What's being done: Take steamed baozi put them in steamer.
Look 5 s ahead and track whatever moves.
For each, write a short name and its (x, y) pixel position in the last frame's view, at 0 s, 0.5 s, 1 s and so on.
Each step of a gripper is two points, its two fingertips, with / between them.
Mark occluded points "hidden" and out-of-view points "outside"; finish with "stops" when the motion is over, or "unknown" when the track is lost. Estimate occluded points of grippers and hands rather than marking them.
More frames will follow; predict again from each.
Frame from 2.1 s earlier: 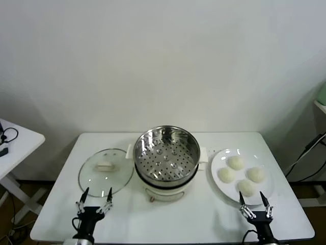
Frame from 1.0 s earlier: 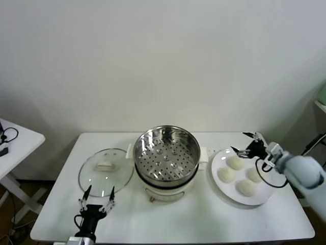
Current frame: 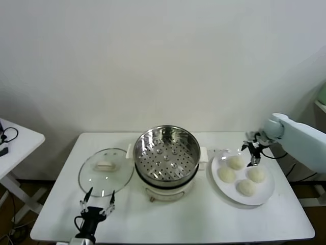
white baozi: (235, 163) (235, 163) (229, 150) (223, 137) (197, 122) (177, 132) (168, 141) stops
robot's right gripper: (241, 152)/(246, 168) (235, 154)/(240, 169) (235, 157)/(238, 168) (225, 135)/(230, 147) (185, 120)/(196, 130) (164, 131)/(177, 136) (161, 140)/(174, 143) (158, 137)/(175, 141) (166, 127)/(185, 135) (206, 123)/(219, 138) (233, 145)/(237, 162)

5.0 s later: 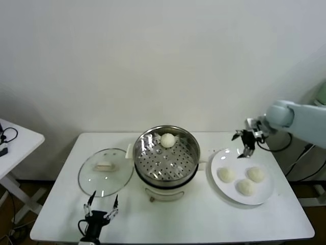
white baozi: (227, 175) (227, 175) (227, 175) (228, 172) (230, 167) (198, 144) (171, 136) (149, 152) (148, 156) stops
robot's right gripper: (233, 145)/(237, 162) (231, 162)/(233, 179) (225, 167)/(227, 184) (225, 169)/(227, 183) (228, 161)/(231, 175) (206, 133)/(210, 147) (160, 131)/(163, 146) (147, 147)/(151, 161) (145, 147)/(150, 164) (178, 137)/(186, 155) (231, 154)/(240, 173)

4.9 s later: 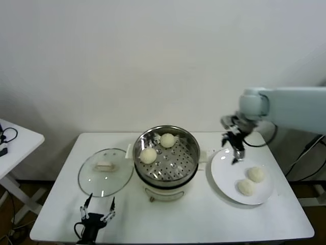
white baozi: (247, 187) (247, 187) (247, 187) (243, 182) (231, 158) (191, 140) (168, 164) (166, 168) (164, 173) stops
robot's right gripper: (224, 149)/(233, 168) (243, 172)/(250, 190) (243, 178)/(249, 197) (241, 180)/(246, 194) (230, 150)/(238, 163) (181, 135)/(195, 145) (159, 169)/(175, 173) (156, 175)/(172, 177) (158, 162)/(179, 165) (210, 138)/(226, 152) (245, 153)/(255, 170)

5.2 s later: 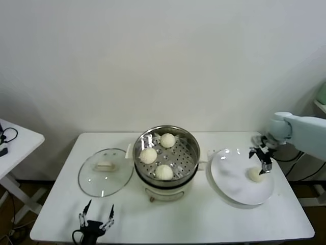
white baozi: (256, 175) (255, 171) (255, 167) (234, 154) (200, 135) (190, 147) (183, 154) stops
robot's right gripper: (249, 158)/(259, 176) (253, 166)/(261, 182) (254, 169)/(259, 180) (239, 141)/(244, 152) (202, 130)/(207, 143) (186, 143)/(191, 155) (180, 150)/(185, 163) (187, 129)/(193, 147) (195, 113)/(190, 131) (225, 127)/(212, 140) (242, 152)/(225, 159)

